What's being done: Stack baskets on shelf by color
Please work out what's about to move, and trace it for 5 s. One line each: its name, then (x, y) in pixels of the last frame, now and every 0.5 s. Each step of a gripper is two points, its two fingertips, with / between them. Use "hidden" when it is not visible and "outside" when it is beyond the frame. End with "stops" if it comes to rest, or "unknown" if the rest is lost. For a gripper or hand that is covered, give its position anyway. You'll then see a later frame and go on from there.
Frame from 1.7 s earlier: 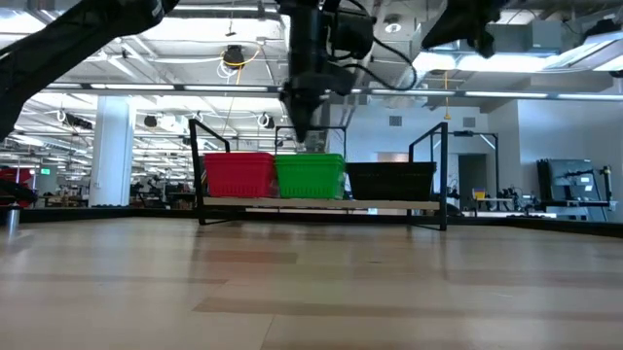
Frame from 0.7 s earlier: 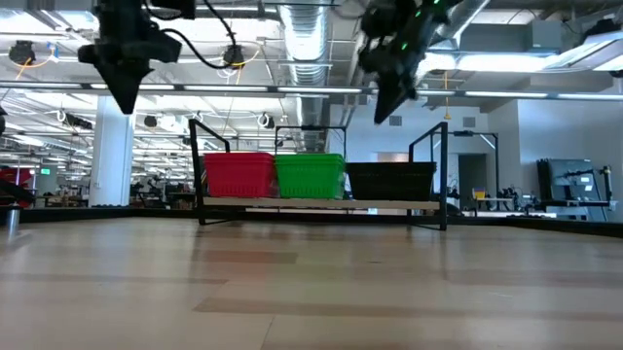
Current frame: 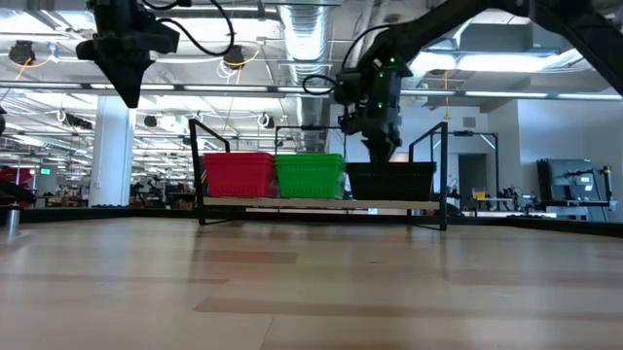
stack of black baskets: (390, 181) (394, 182) (395, 182) (396, 182) (396, 182) (396, 182) (396, 182) (395, 181) (386, 179) (378, 176) (378, 177)
left gripper: (130, 107)/(134, 107) (133, 107)/(138, 107) (137, 107)/(142, 107) (140, 106)/(145, 106) (140, 105)/(145, 105) (141, 105)/(145, 105) (143, 105)/(148, 105) (147, 104)/(152, 104) stops
right gripper: (378, 173)/(382, 173) (383, 177)/(387, 177) (385, 164)/(389, 165) (387, 155)/(391, 155) (389, 169)/(393, 169) (389, 173)/(395, 173) (387, 174)/(395, 174) (381, 173)/(385, 173) (364, 170)/(368, 171) (348, 168)/(352, 169) (345, 164)/(352, 165)

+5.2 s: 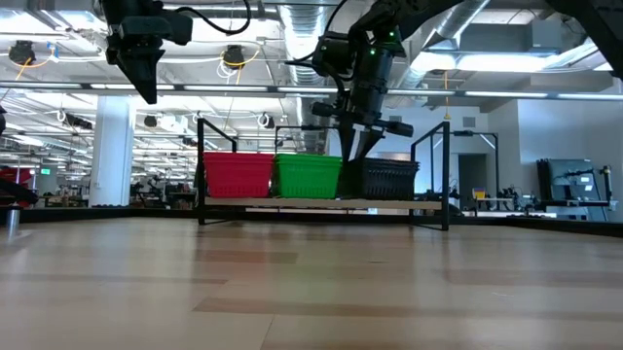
right gripper: (345, 162)/(355, 164) (335, 141)/(354, 146) (370, 157)/(373, 157) (370, 159)/(373, 159) (363, 157)/(367, 157) (336, 146)/(340, 147) (342, 164)/(346, 164) (342, 167)/(346, 167) (327, 148)/(330, 149) (319, 156)/(323, 157) (320, 171)/(324, 172)

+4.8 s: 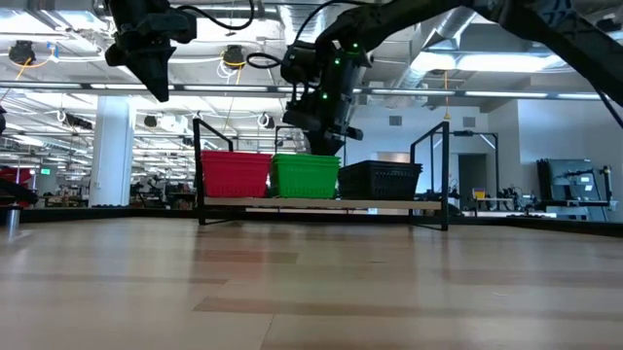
stack of red baskets: (237, 174) (237, 174) (237, 174) (237, 174) (237, 174) (237, 174) (237, 174) (239, 173) (250, 172) stops
stack of green baskets: (305, 176) (313, 176) (319, 176) (320, 176) (320, 176) stops
stack of black baskets: (380, 180) (386, 180) (391, 181) stops
left gripper: (162, 101)/(166, 101) (162, 101)/(166, 101) (162, 101)/(166, 101) (162, 101)/(166, 101) (162, 101)/(166, 101) (162, 101)/(166, 101) (162, 101)/(166, 101) (162, 101)/(166, 101) (162, 101)/(166, 101) (158, 102)/(163, 102) (135, 111)/(140, 109)
right gripper: (317, 170)/(321, 171) (325, 172)/(329, 172) (326, 169)/(330, 169) (300, 150)/(304, 151) (274, 130)/(278, 132) (261, 128)/(265, 130) (247, 142)/(251, 144) (247, 152)/(251, 154) (264, 163)/(268, 165) (266, 136)/(270, 138) (313, 78)/(317, 80)

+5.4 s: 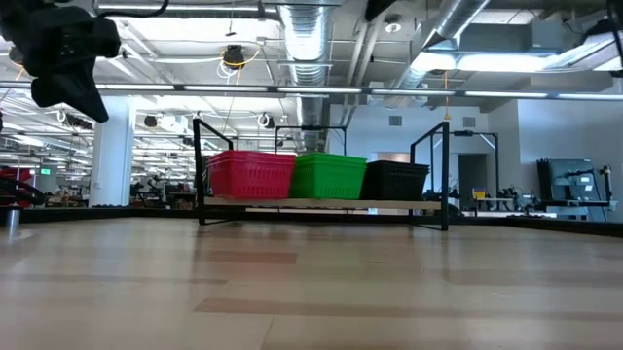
left gripper: (101, 122)/(107, 120) (123, 142)/(128, 139) (128, 138)/(133, 134) (131, 145)/(135, 141) (144, 137)/(147, 133) (148, 124)/(149, 120) stops
right gripper: (365, 19)/(369, 21) outside (461, 39)/(463, 43) (473, 46)/(474, 50) (465, 61)/(466, 66) (455, 63)/(456, 67) (458, 54)/(459, 59) (462, 61)/(463, 66) (476, 129)/(478, 134) (483, 121)/(484, 125) (486, 87)/(487, 91)

